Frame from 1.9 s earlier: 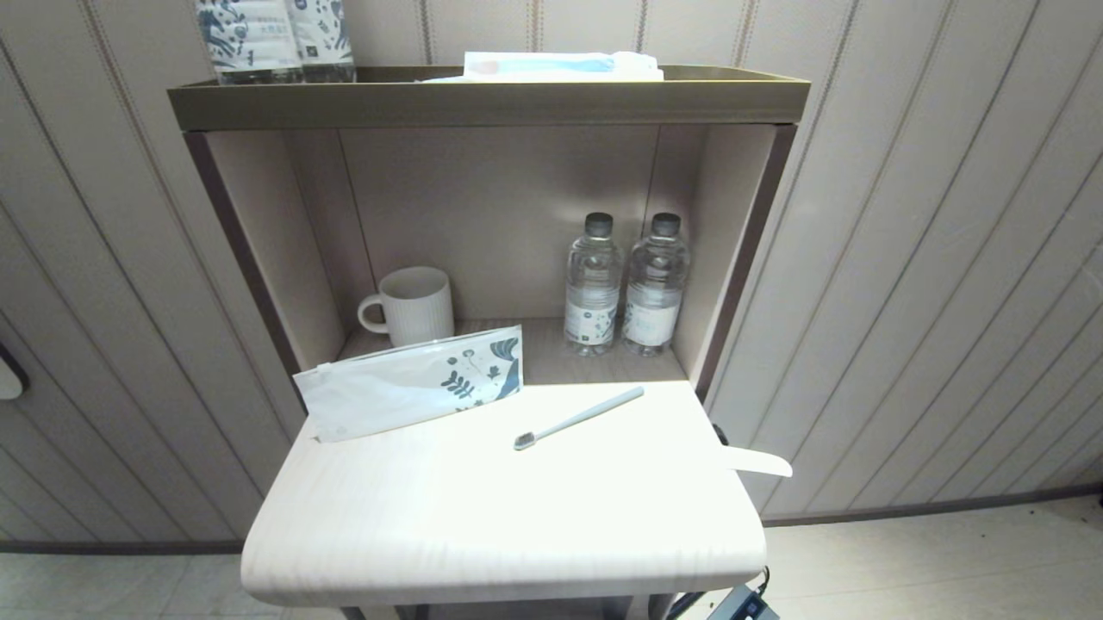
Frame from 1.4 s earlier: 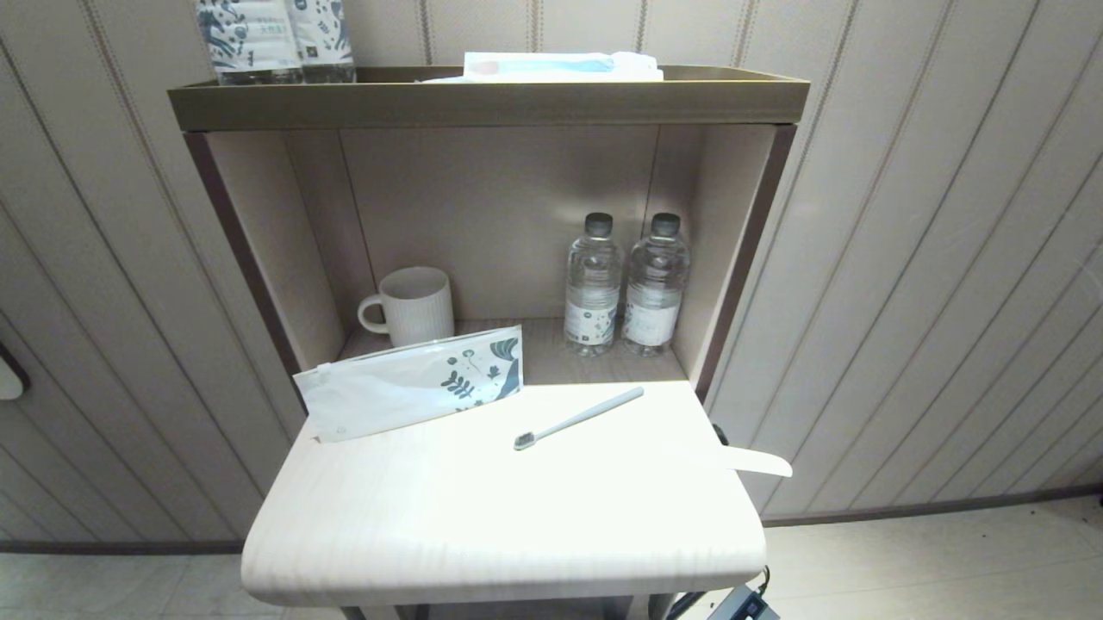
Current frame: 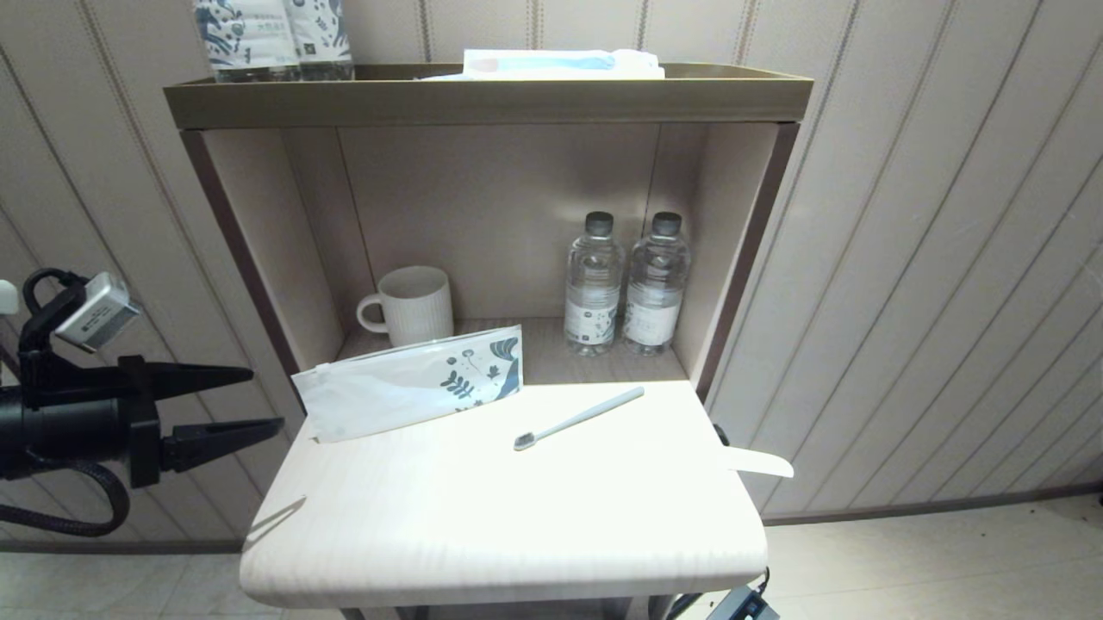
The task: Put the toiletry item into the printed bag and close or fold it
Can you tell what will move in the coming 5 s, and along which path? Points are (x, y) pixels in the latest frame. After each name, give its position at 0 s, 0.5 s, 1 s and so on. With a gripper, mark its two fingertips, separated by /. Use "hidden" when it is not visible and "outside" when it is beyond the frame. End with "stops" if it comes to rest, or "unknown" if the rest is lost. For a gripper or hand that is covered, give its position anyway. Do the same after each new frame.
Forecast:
white leaf-printed zip bag: (414, 382) (414, 382) (414, 382) (414, 382) (414, 382) (414, 381) (409, 372) (371, 348) (353, 347) (350, 356) (354, 370)
robot's left gripper: (253, 372)/(282, 420) (281, 372)/(306, 431) (304, 370)/(328, 432) (334, 376)/(358, 441) (347, 373)/(372, 436) (356, 388)/(368, 418) (358, 399)/(359, 400) (329, 372)/(330, 373) (308, 396)/(309, 398) (306, 407)/(307, 408) (308, 421)/(308, 422)
robot's right gripper: outside outside outside outside outside outside outside outside outside outside (1051, 614)/(1053, 609)

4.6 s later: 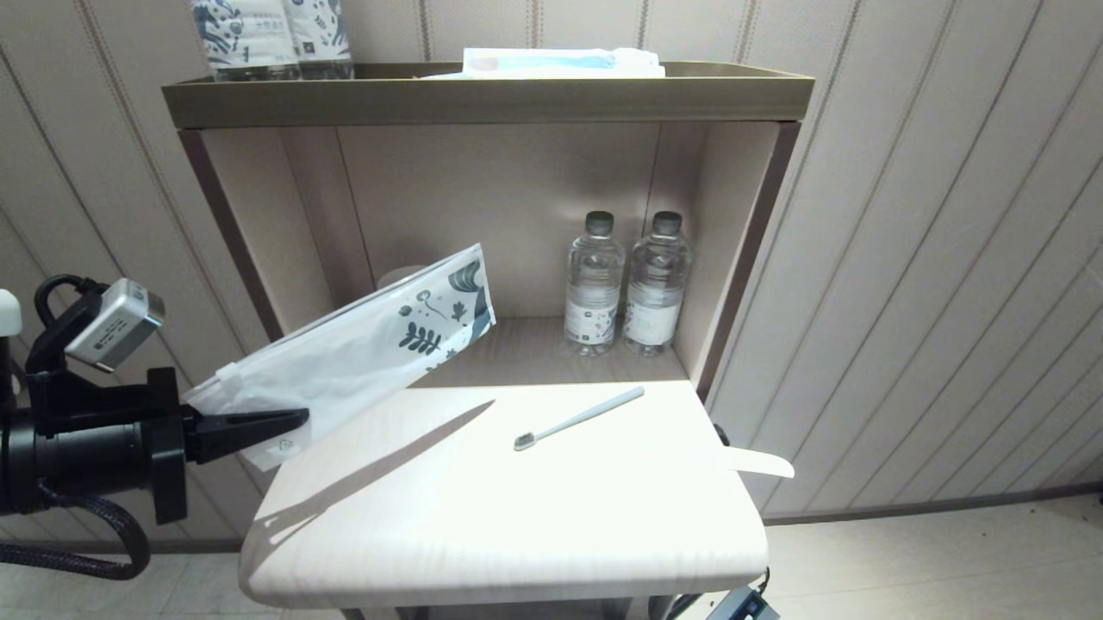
white leaf-printed zip bag: (350, 358) (355, 373) (357, 376) (360, 379) (365, 382) (378, 394) (381, 396) (383, 398) (385, 401) stops
robot's left gripper: (306, 409)/(306, 411) (309, 424)/(309, 426) (314, 430)/(314, 432) (315, 431)/(316, 433) (321, 436)/(322, 438) (335, 445)/(336, 447) (338, 447)/(338, 449) (339, 448)/(339, 449) (344, 452)/(345, 453) stops
robot's right gripper: outside outside/(1038, 617) outside/(955, 559) (800, 612)/(861, 544) (768, 533)/(836, 583) (811, 489)/(880, 573) (761, 435)/(821, 518) (748, 430)/(802, 521) (729, 433)/(785, 520) (722, 425)/(770, 508) (725, 417)/(765, 495)

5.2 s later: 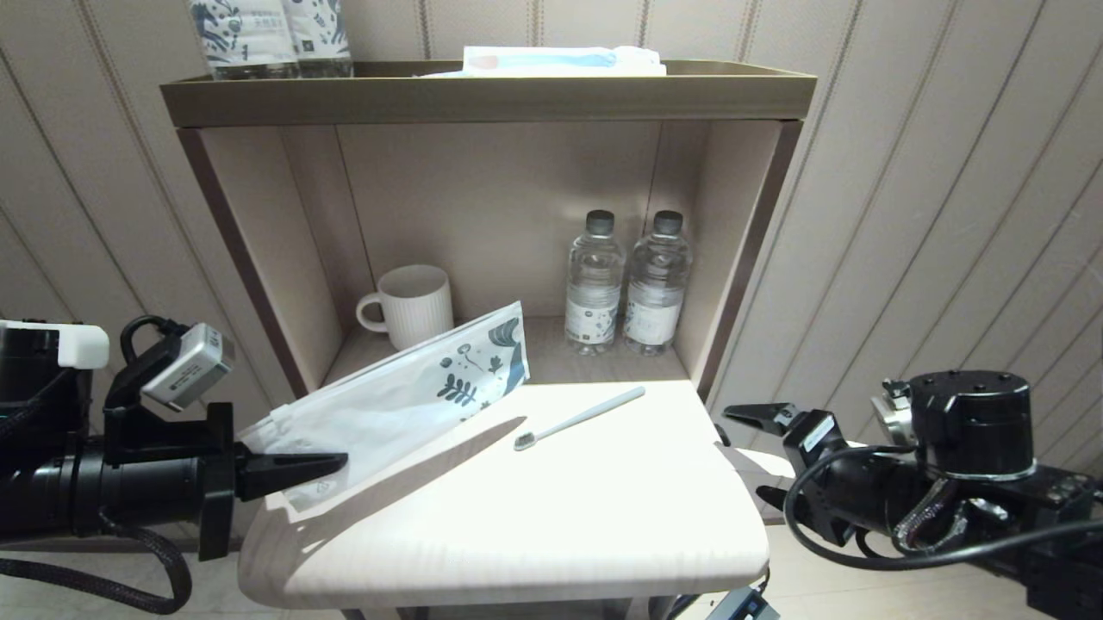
white leaf-printed zip bag: (389, 406) (390, 406) (391, 406) (392, 409) (394, 412) (397, 415) (398, 419) (405, 419) (400, 388) (409, 376) (476, 367)
white comb: (708, 458) (708, 458) (708, 458) (708, 457) (709, 453) (710, 448) (710, 448) (729, 438) (776, 397) (842, 354) (860, 198)
robot's left gripper: (346, 454)/(346, 456) (349, 452)/(350, 453) (351, 453)/(352, 454) (353, 457)/(354, 459) (354, 461)/(355, 463) (356, 464)/(356, 465) (356, 465)/(357, 466) (362, 467)/(363, 468) (356, 436)/(357, 438) (360, 427)/(361, 429) (417, 401)/(418, 403)
robot's right gripper: (723, 415)/(761, 491) (717, 429)/(753, 501) (716, 432)/(752, 499) (725, 421)/(759, 490) (727, 423)/(761, 491) (739, 447)/(755, 478) (747, 458)/(748, 461) (763, 437)/(764, 439) (811, 370)/(813, 373) (879, 333)/(881, 336) (889, 161)/(892, 164)

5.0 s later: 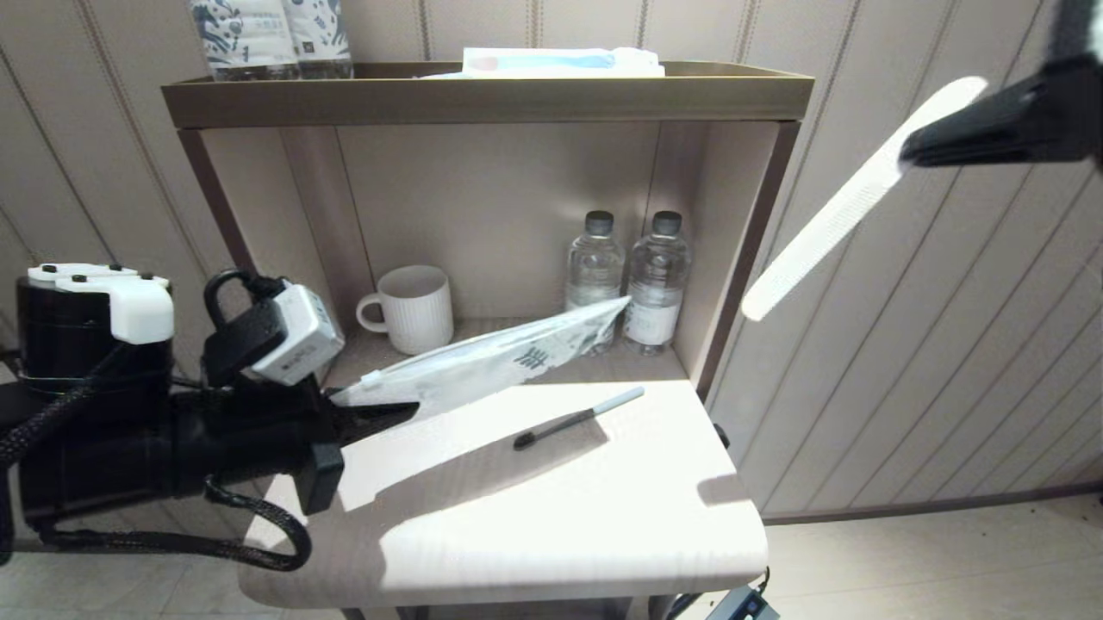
white leaf-printed zip bag: (476, 367) (515, 370) (559, 358) (560, 358) (562, 360) (570, 350) (574, 350) (573, 355) (580, 349) (588, 346) (597, 341)
white comb: (860, 198) (711, 263) (667, 281) (668, 281) (654, 281) (621, 306) (606, 305) (597, 310) (614, 309) (628, 304) (629, 305)
robot's left gripper: (417, 401)/(418, 403) (464, 397)/(465, 400) (497, 382)/(498, 384) (503, 392)/(504, 394) (513, 403)/(514, 404) (528, 396)/(530, 398) (553, 398)/(555, 400) (560, 404)/(562, 406) (561, 397)/(563, 398) (568, 375)/(570, 377) (585, 374)/(587, 376)
robot's right gripper: (889, 161)/(892, 164) (731, 230)/(735, 232) (697, 241)/(700, 244) (703, 246)/(706, 249) (704, 228)/(707, 231) (677, 251)/(680, 253) (647, 267)/(650, 269) (621, 288)/(624, 290) (645, 299)/(649, 301) stops

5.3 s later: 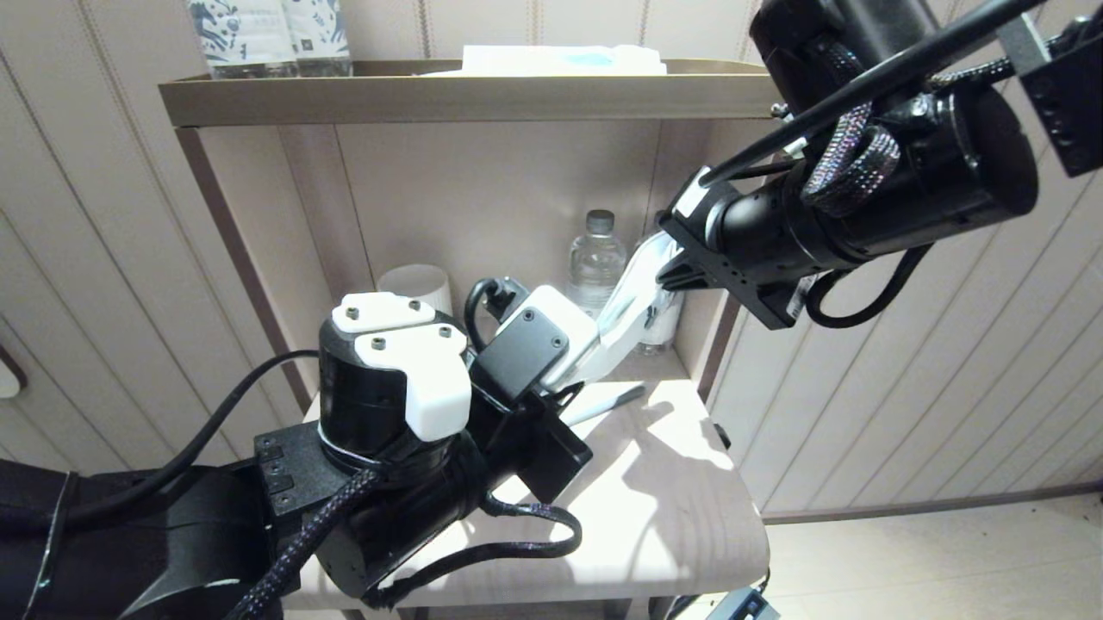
white leaf-printed zip bag: (601, 338) (599, 350) (597, 362) (601, 366) (607, 374) (610, 417) (535, 418) (467, 374) (440, 338) (433, 339) (432, 347)
white comb: (627, 307) (621, 315) (615, 322) (614, 330) (621, 348) (630, 410) hidden hidden hidden hidden hidden
robot's left gripper: (586, 377)/(587, 379) (584, 390)/(586, 392) (586, 410)/(588, 412) (585, 413)/(587, 415) (586, 413)/(588, 415) (560, 416)/(562, 418) (442, 410)/(443, 411) (385, 334)/(387, 335) (355, 312)/(357, 313) (353, 316)/(355, 317) (353, 325)/(355, 326)
robot's right gripper: (649, 291)/(654, 295) (651, 292)/(654, 295) (650, 292)/(653, 294) (645, 298)/(648, 300) (615, 296)/(658, 325) (620, 253)/(703, 310) (668, 301)/(779, 329) (629, 344)/(739, 353) (595, 402)/(699, 399) (576, 421)/(673, 418) (573, 424)/(667, 424)

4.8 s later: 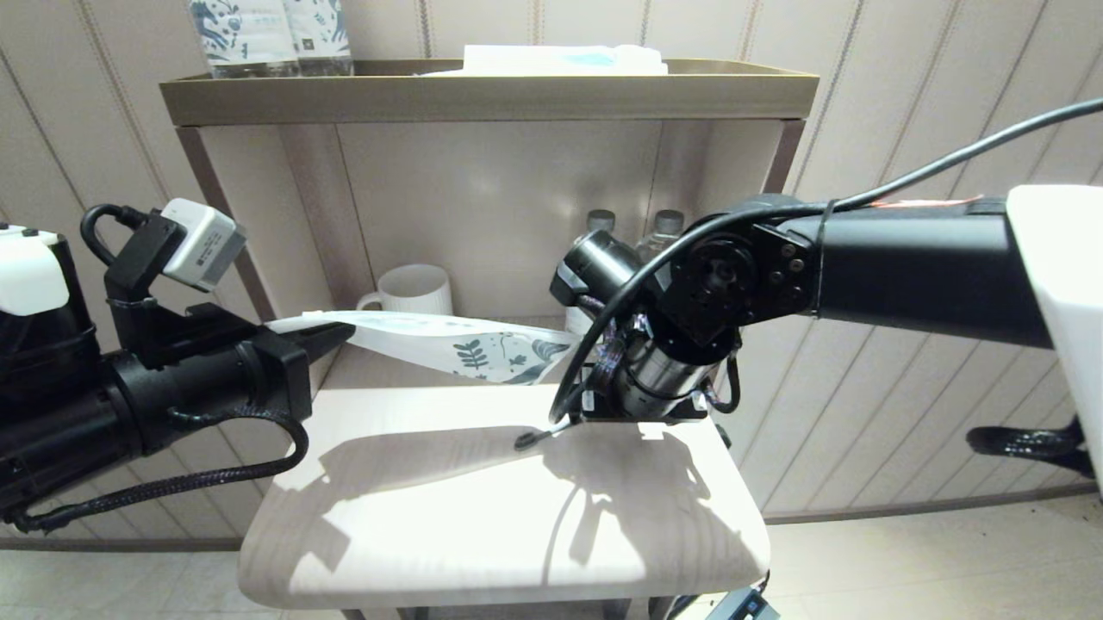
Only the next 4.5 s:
robot's left gripper: (353, 322)/(355, 323) (357, 330)/(359, 331) (359, 334)/(360, 335) (359, 335)/(361, 336) (360, 337)/(361, 338) (362, 340)/(363, 341) (363, 342)/(365, 343) stops
robot's right gripper: (572, 422)/(667, 421) (571, 431)/(663, 430) (565, 408)/(659, 414) (568, 401)/(659, 409) (573, 387)/(660, 394) (572, 403)/(665, 413) (571, 402)/(659, 421) (572, 400)/(660, 419) (570, 378)/(658, 401) (571, 386)/(655, 403)

